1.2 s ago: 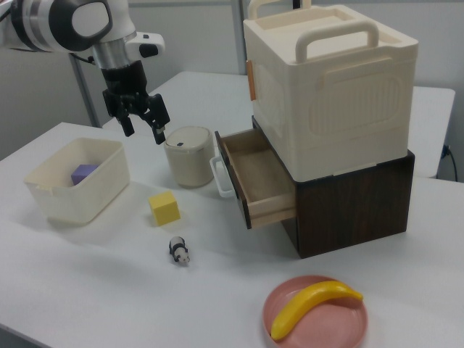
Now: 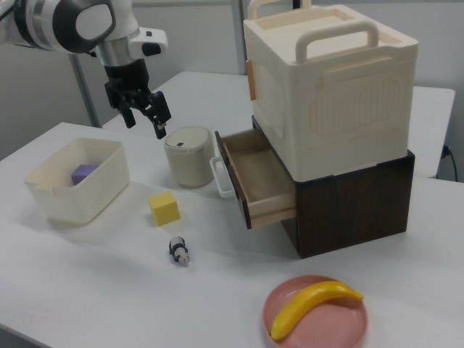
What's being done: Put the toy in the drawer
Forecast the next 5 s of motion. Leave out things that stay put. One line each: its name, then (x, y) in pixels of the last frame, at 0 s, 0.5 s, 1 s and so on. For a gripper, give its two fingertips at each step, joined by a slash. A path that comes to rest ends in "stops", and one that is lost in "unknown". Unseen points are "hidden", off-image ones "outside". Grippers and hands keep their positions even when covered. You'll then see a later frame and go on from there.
gripper: (162, 136)/(134, 127) (162, 137)/(134, 127) (162, 137)/(134, 127) (162, 137)/(134, 127) (163, 137)/(131, 130) (165, 143)/(127, 144) (172, 159)/(132, 168) (175, 184)/(137, 194) (185, 218)/(150, 229) (190, 236)/(155, 247) (192, 249)/(166, 258)

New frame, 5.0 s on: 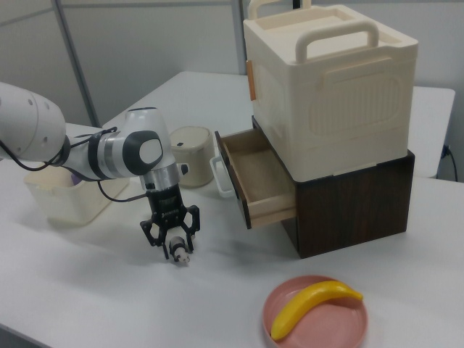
panda toy: (179, 249) (178, 242) (185, 214) (196, 172) (208, 130) (224, 126) (237, 128) (245, 144) (252, 160) stops
gripper: (192, 249)/(168, 258) (187, 248)/(173, 253) (182, 206)/(168, 210) (194, 157)/(181, 157) (219, 131)/(207, 129) (239, 121)/(228, 118) (250, 126)/(239, 125) (252, 132)/(241, 131) (256, 128)/(229, 128) (247, 129)/(221, 127) (187, 136)/(164, 132)

